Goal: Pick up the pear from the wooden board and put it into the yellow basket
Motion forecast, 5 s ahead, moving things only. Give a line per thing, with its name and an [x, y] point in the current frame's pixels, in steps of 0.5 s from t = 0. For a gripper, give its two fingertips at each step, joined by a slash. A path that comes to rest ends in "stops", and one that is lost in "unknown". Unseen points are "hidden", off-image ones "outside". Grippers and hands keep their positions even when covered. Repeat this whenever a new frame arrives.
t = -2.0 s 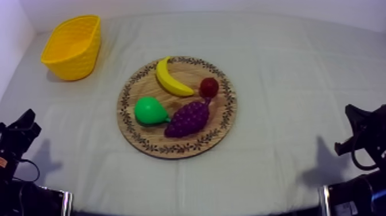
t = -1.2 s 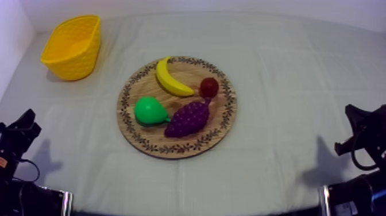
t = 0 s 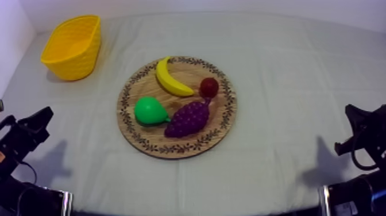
robot's left gripper: [52, 113]/[52, 113] [57, 95]/[57, 95] [76, 60]/[76, 60] [120, 51]/[120, 51] [134, 57]/[134, 57] [135, 64]/[135, 64] [137, 64]/[138, 71] [129, 66]/[136, 99] [128, 76]/[137, 116] [139, 95]/[147, 130] [142, 100]/[151, 131]

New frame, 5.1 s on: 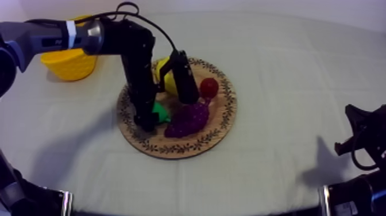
green pear: [151, 111] [152, 111] [151, 105] [152, 88] [152, 70] [149, 67] [139, 58] [124, 39] [81, 14] [47, 16] [51, 19]
robot's left gripper: [142, 101]/[151, 131] [142, 106]/[151, 128] [140, 103]/[148, 125] [136, 82]/[147, 107] [133, 68]/[146, 95] [130, 73]/[155, 89] [132, 78]/[163, 83] [109, 53]/[138, 53] [70, 31]/[95, 26] [39, 30]/[61, 23] [44, 33]/[64, 27]

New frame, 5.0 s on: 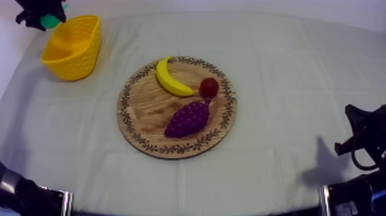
green pear: [51, 19] [62, 34] [70, 49] [74, 56] hidden hidden hidden hidden hidden hidden hidden
robot's left gripper: [44, 33]/[64, 27] [57, 48]/[76, 43] [62, 57]/[81, 54] [58, 61]/[85, 56] [53, 54]/[81, 49] [42, 40]/[71, 35] [31, 33]/[61, 26] [27, 37]/[58, 30] [22, 43]/[48, 37] [11, 58]/[34, 51] [11, 75]/[30, 69]

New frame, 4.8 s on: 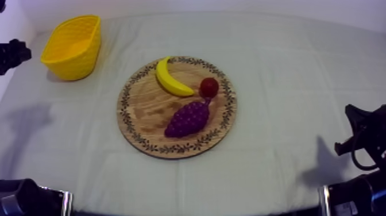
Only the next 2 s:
robot's left gripper: [9, 66]/[31, 60] [15, 93]/[31, 88] [29, 118]/[37, 115] [32, 119]/[35, 118] [35, 116]/[35, 116]

